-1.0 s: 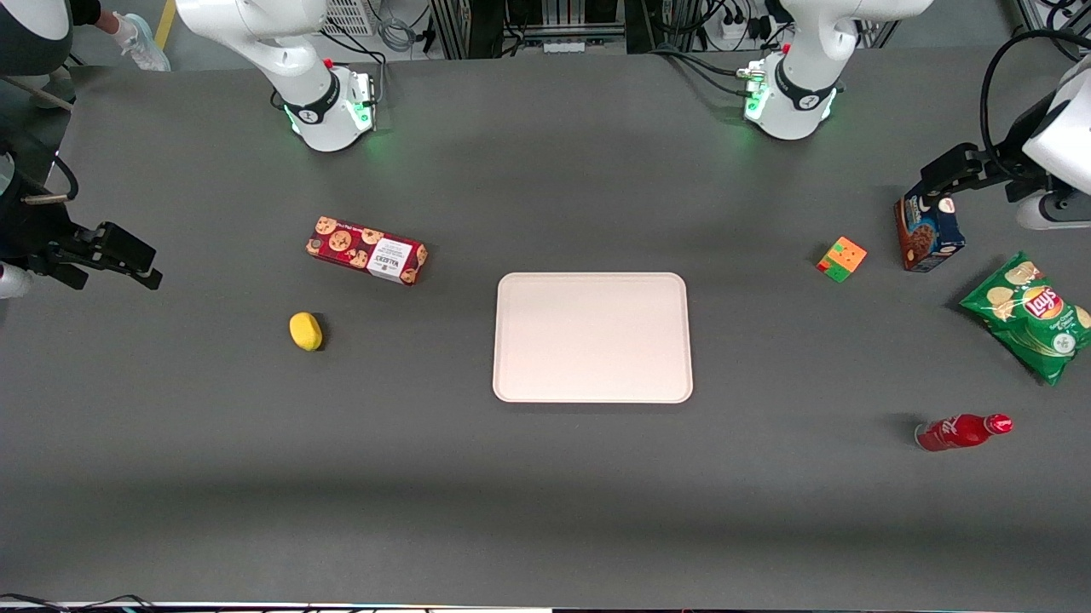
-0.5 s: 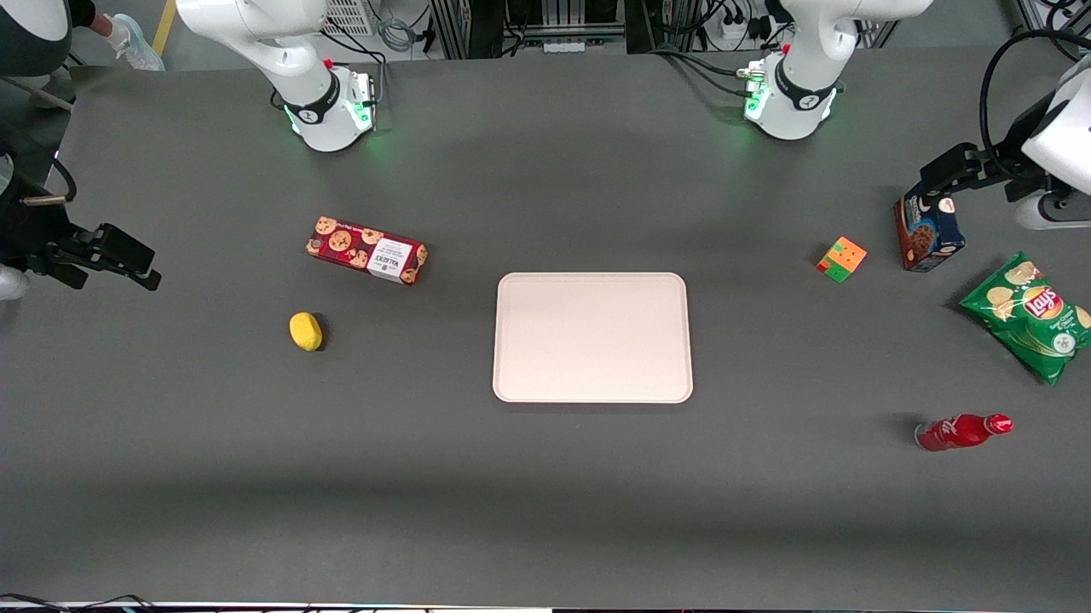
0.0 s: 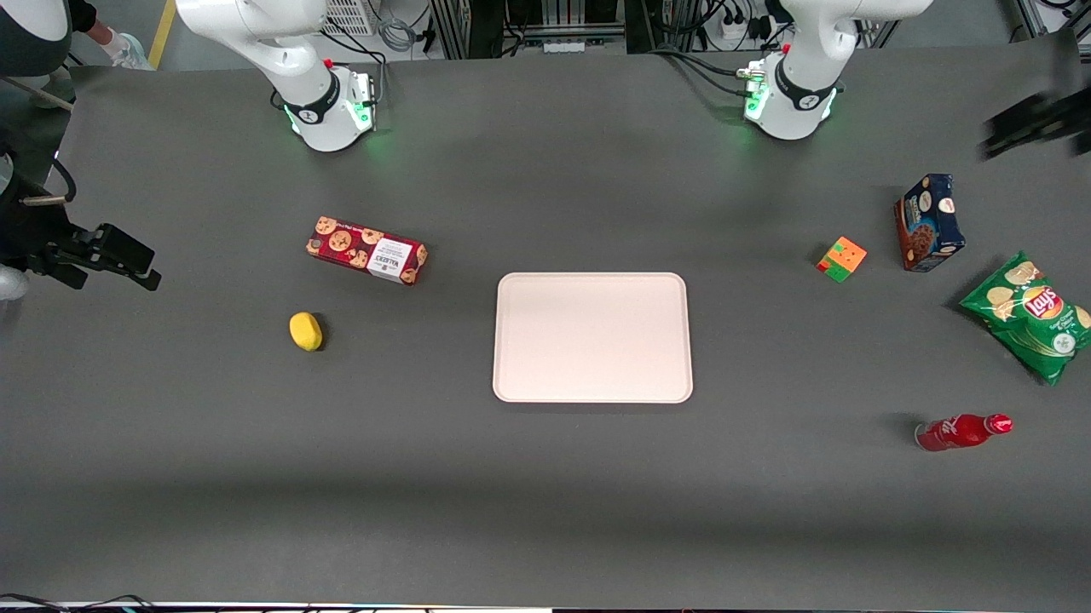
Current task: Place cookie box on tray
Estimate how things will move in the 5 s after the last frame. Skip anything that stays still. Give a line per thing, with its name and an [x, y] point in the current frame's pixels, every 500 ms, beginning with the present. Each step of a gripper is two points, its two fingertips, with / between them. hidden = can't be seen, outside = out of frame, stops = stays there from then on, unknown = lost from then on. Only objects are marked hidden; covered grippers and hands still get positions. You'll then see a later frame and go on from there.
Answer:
blue cookie box: [929, 223] [929, 223] [929, 223] [929, 223] [929, 223] [938, 222] [962, 198] [971, 152] [797, 219] [689, 311] [672, 335]
right gripper: [989, 126]/[984, 153] outside [994, 165]/[986, 184] [939, 182]/[931, 202] [923, 192]/[915, 211] [931, 193]/[924, 210] [954, 165]/[947, 184] [961, 109]/[957, 134] [788, 180]/[778, 203] [678, 277]/[669, 299] [661, 302]/[653, 324]

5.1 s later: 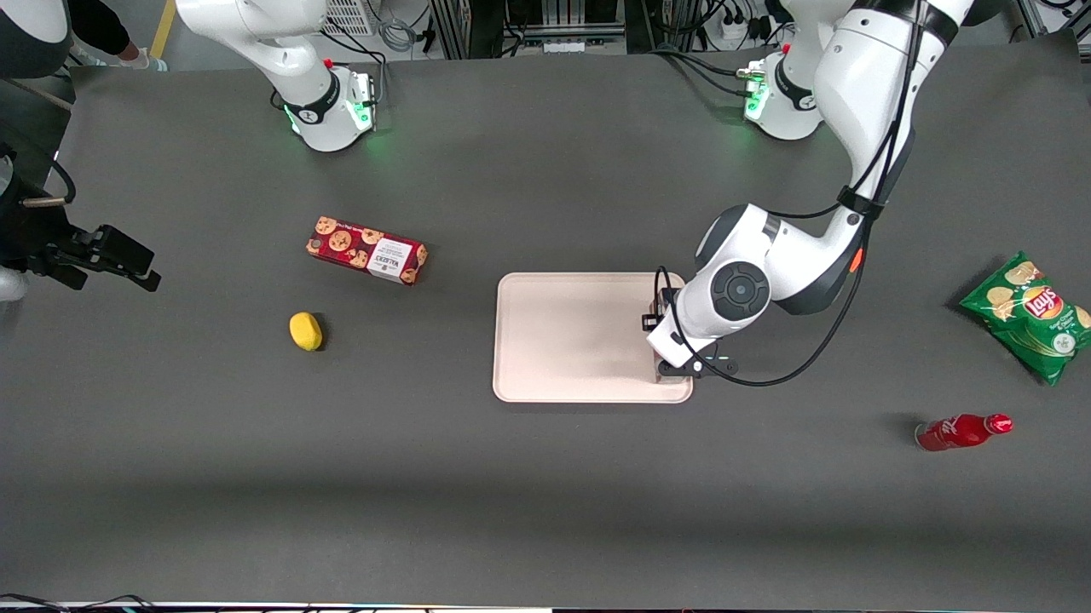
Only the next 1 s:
right gripper: [661, 303]/[653, 325] [660, 303]/[649, 327] [758, 275]/[753, 297]

